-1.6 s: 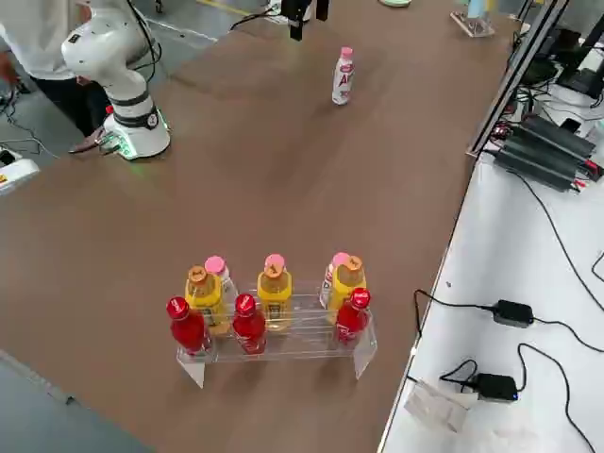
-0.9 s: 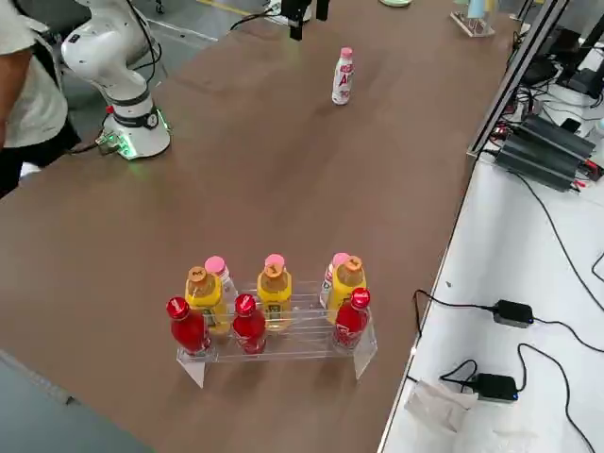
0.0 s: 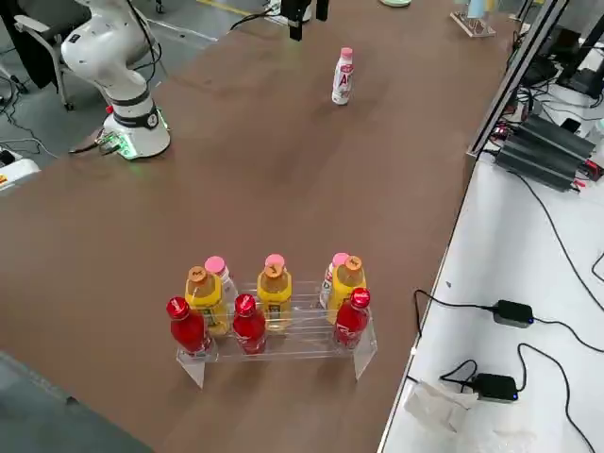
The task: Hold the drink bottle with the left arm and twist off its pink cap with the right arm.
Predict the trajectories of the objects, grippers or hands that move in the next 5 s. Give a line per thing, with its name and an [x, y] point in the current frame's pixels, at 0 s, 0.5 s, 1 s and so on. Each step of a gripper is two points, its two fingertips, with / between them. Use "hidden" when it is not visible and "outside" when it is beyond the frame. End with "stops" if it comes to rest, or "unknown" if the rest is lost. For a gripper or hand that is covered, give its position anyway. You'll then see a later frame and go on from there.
left gripper: [296, 39]/[322, 19] [296, 39]/[322, 19] [296, 39]/[321, 19] [293, 42]/[320, 22] [291, 43]/[318, 23] [294, 41]/[320, 21] [303, 41]/[325, 21] [313, 41]/[331, 21] [324, 41]/[338, 21] [341, 46]/[354, 25] [350, 48]/[362, 27]
right gripper: outside outside [384, 12]/[406, 17] [374, 22]/[397, 28] [365, 32]/[389, 38] [362, 41]/[386, 46] [362, 44]/[386, 49] stops

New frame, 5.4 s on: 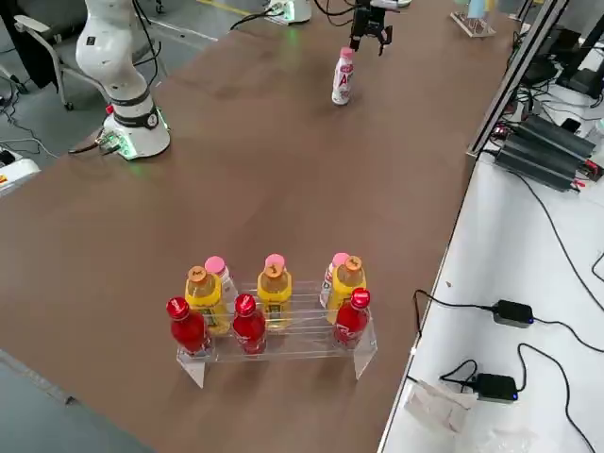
left gripper: [354, 49]/[364, 28] [354, 50]/[362, 30] [354, 52]/[360, 31] [357, 49]/[363, 30] [361, 45]/[367, 29] [363, 42]/[368, 28] [361, 40]/[365, 27] [359, 38]/[363, 26] [356, 40]/[359, 27] [353, 46]/[352, 32] [352, 50]/[349, 35]
right gripper: [357, 50]/[380, 55] [347, 56]/[372, 62] [338, 63]/[363, 69] [333, 68]/[359, 73] [329, 72]/[355, 76] [327, 75]/[353, 79] [329, 76]/[352, 79] [330, 77]/[351, 80] [331, 78]/[351, 81] stops

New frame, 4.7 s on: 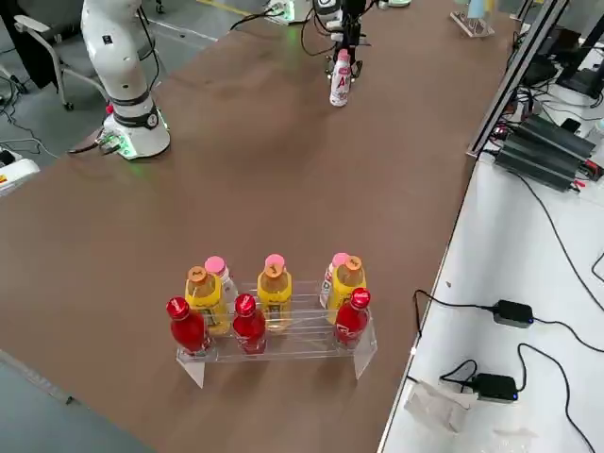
left gripper: [352, 49]/[349, 34] [352, 51]/[348, 36] [351, 53]/[347, 39] [351, 55]/[346, 42] [351, 57]/[344, 44] [351, 59]/[342, 45] [351, 60]/[341, 47] [349, 60]/[340, 48] [347, 59]/[341, 49] stops

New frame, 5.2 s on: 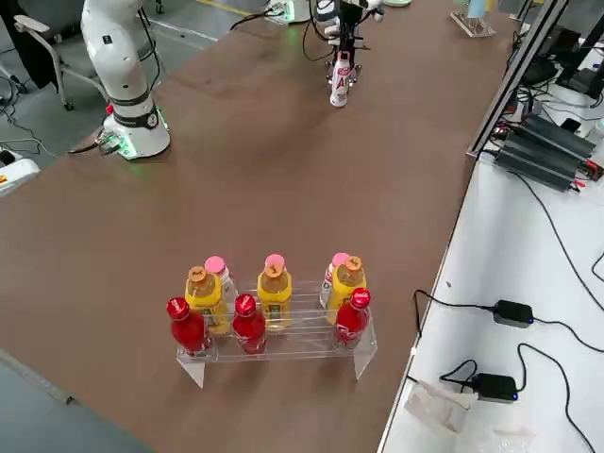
pink bottle cap: [343, 54] [343, 54] [343, 54] [343, 54] [343, 54] [345, 53] [346, 52] [347, 51] [348, 61] [349, 86] [347, 109]
left gripper: [342, 59]/[344, 50] [340, 57]/[347, 51] [340, 57]/[347, 52] [344, 57]/[343, 51] [347, 58]/[340, 50] [351, 58]/[339, 49] [354, 57]/[339, 48] [354, 56]/[341, 48] [354, 65]/[342, 58] [355, 90]/[344, 82] [355, 109]/[342, 101]

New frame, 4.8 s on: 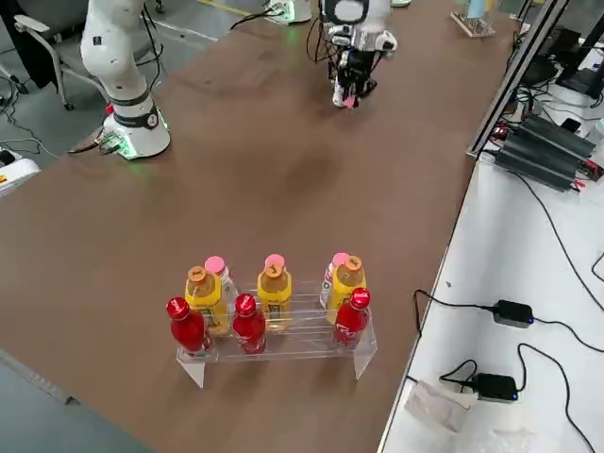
pink bottle cap: [350, 101] [344, 122] [337, 143] stops
left gripper: [356, 105]/[344, 97] [355, 117]/[338, 106] [354, 128]/[332, 115] [357, 109]/[334, 95] [343, 90]/[333, 73] [325, 71]/[332, 50] [309, 52]/[323, 32] [300, 40]/[317, 22] stops
right gripper: [332, 85]/[351, 88] [334, 85]/[352, 88] [335, 85]/[354, 88] [336, 83]/[359, 87] [349, 68]/[372, 74] [366, 51]/[387, 57] [385, 35]/[402, 39] [396, 26]/[411, 28] outside outside outside

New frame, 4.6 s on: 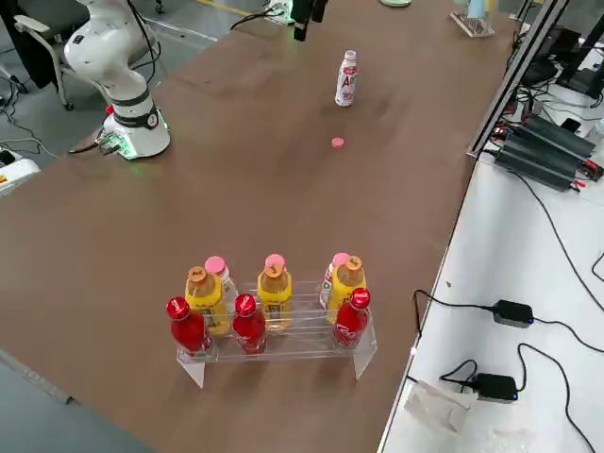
left gripper: [299, 40]/[317, 21] [299, 41]/[318, 22] [299, 42]/[319, 23] [299, 43]/[320, 25] [300, 43]/[322, 25] [301, 43]/[324, 26] [304, 44]/[326, 26] [306, 44]/[328, 26] [304, 57]/[328, 36] [297, 67]/[323, 45] [283, 75]/[311, 53]

